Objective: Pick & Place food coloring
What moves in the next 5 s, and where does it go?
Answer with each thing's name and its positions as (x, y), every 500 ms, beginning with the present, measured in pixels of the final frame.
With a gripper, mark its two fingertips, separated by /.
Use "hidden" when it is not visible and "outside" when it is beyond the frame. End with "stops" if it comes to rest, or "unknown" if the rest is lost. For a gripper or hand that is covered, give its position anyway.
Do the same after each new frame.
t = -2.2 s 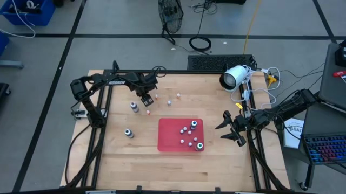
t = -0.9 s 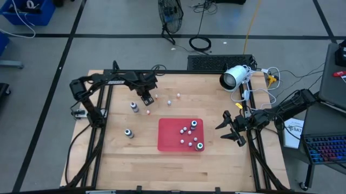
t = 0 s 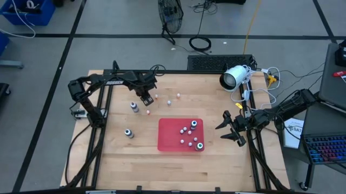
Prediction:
robot's left gripper: (144, 95)/(146, 98) (143, 94)/(145, 97) (141, 94)/(145, 99) (141, 94)/(145, 99) (140, 94)/(144, 99) (142, 94)/(145, 98) (142, 94)/(145, 98) (143, 95)/(144, 96) (156, 97)/(157, 99) (170, 118)/(171, 120) (174, 125)/(174, 127)

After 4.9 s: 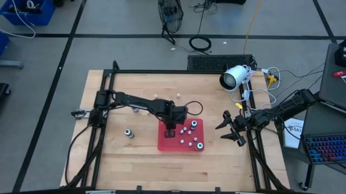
robot's left gripper: (174, 125)/(174, 127) (175, 124)/(175, 128) (165, 114)/(166, 121) (150, 105)/(154, 110) (145, 105)/(150, 113) (145, 107)/(151, 114) (146, 109)/(149, 113) (149, 110)/(150, 112) (164, 117)/(164, 119) (174, 132)/(174, 134) (176, 129)/(176, 131)

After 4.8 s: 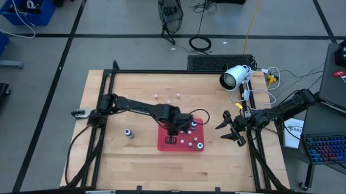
robot's left gripper: (176, 130)/(176, 133) (176, 130)/(176, 132) (176, 131)/(176, 134) (179, 127)/(179, 134) (161, 96)/(163, 102) (154, 89)/(158, 96) (154, 93)/(158, 99) (154, 93)/(158, 99) (155, 94)/(157, 97) (156, 95)/(157, 97) (158, 106)/(159, 108)

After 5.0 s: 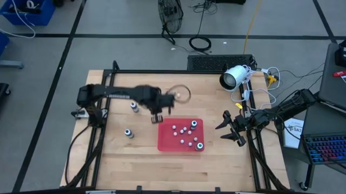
robot's left gripper: (158, 106)/(159, 108) (169, 131)/(169, 134) (174, 142)/(173, 144) (176, 141)/(175, 145) (175, 133)/(173, 141) (167, 86)/(170, 93) (167, 94)/(170, 101) (168, 96)/(170, 103) stops

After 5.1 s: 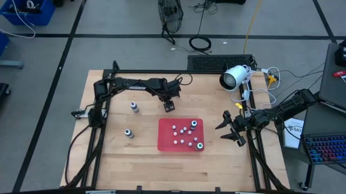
robot's left gripper: (168, 97)/(170, 104) (167, 97)/(170, 104) (168, 101)/(170, 104) (168, 100)/(170, 105) (169, 101)/(170, 105) (169, 102)/(170, 104) (166, 107)/(167, 109) (168, 127)/(168, 130) (170, 132)/(170, 135) (169, 132)/(169, 137) (171, 109)/(172, 116)

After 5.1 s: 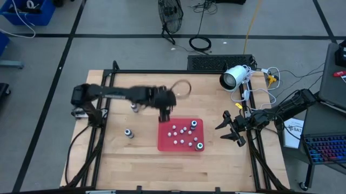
small white-capped food coloring bottle: (178, 96) hidden hidden hidden hidden hidden hidden hidden hidden hidden (170, 141)
robot's left gripper: (170, 102)/(171, 109) (175, 90)/(175, 97) (177, 93)/(177, 99) (178, 93)/(178, 99) (179, 94)/(178, 98) (179, 95)/(179, 97) (174, 107)/(173, 109) (173, 140)/(172, 142) (171, 141)/(170, 143) (171, 139)/(170, 142) (169, 133)/(167, 140)

